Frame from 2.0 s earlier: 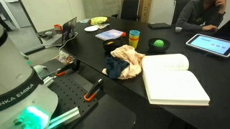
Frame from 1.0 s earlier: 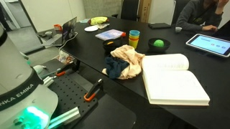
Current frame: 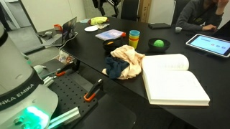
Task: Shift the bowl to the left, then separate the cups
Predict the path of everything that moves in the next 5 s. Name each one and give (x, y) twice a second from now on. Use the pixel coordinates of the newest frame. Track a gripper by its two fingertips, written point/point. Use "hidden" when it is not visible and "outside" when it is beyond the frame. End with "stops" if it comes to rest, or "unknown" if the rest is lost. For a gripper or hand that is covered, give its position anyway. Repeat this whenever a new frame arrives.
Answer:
black bowl: (113, 45) (113, 45) (113, 45) (113, 45) (113, 45) (113, 45) (112, 45) (111, 44) (110, 43) stops
gripper: (118, 13)/(105, 15) (123, 24)/(113, 25) (118, 32)/(109, 31) (115, 34)/(107, 33) (116, 39)/(108, 38) (118, 42)/(110, 41) (116, 44)/(109, 41) (114, 44)/(107, 41) (108, 41)/(101, 37) (106, 40)/(99, 37) (121, 31)/(112, 30)

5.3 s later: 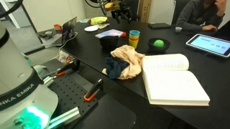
blue cup: (134, 36) (134, 36) (134, 36) (134, 36) (135, 36) (136, 36) (137, 33) (137, 25) (134, 21) (126, 26) (118, 33)
yellow cup: (134, 39) (134, 39) (134, 39) (134, 39) (135, 39) (135, 39) (137, 36) (137, 29) (134, 25) (126, 30) (117, 36)
gripper: (129, 23)/(119, 23) (135, 24)/(124, 25) (133, 29)/(122, 29) (136, 32)/(125, 32) (134, 33)/(129, 33) (132, 34)/(131, 34) (133, 31)/(132, 31) (134, 24)/(133, 24) (130, 18)/(129, 18) (122, 23)/(121, 23) (113, 30)/(112, 30)

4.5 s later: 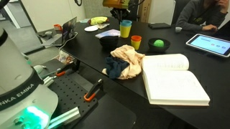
blue cup: (125, 27) (117, 33) (110, 38) (106, 43) (106, 46) (108, 48) (109, 47) (111, 47) (112, 44) (112, 40) (108, 35)
yellow cup: (125, 31) (117, 37) (110, 41) (106, 46) (106, 49) (109, 50) (109, 50) (111, 50) (112, 50) stops
gripper: (121, 24)/(120, 24) (113, 30)/(112, 30) (105, 36)/(104, 36) (101, 40)/(100, 39) (102, 44)/(101, 43) (108, 45)/(103, 45) (112, 44)/(102, 44) (108, 45)/(106, 45) (108, 43)/(107, 43) (108, 37)/(108, 37) (104, 30)/(103, 30)

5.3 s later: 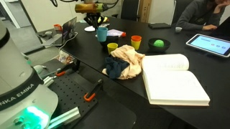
blue cup: (102, 34) (97, 39) (93, 44) (93, 50) (96, 51) stops
gripper: (97, 30)/(97, 30) (93, 36)/(92, 36) (88, 41)/(88, 41) (88, 47)/(87, 47) (96, 46)/(90, 47) (105, 40)/(93, 39) (119, 31)/(108, 31) (128, 34)/(118, 34) (137, 36)/(127, 36) (134, 38)/(129, 38) (132, 38)/(132, 38)

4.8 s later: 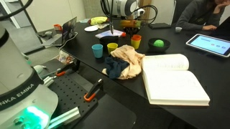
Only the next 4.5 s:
orange cup: (136, 40) (137, 36) (138, 32) (134, 31) (127, 37) (124, 41) (122, 45) stops
gripper: (132, 38)/(131, 38) (133, 36)/(132, 36) (134, 28)/(134, 28) (131, 26)/(130, 26) (123, 33)/(122, 33) (120, 38)/(119, 38) (117, 41)/(116, 41) (121, 40)/(114, 40) (126, 30)/(114, 31) (127, 22)/(113, 25)

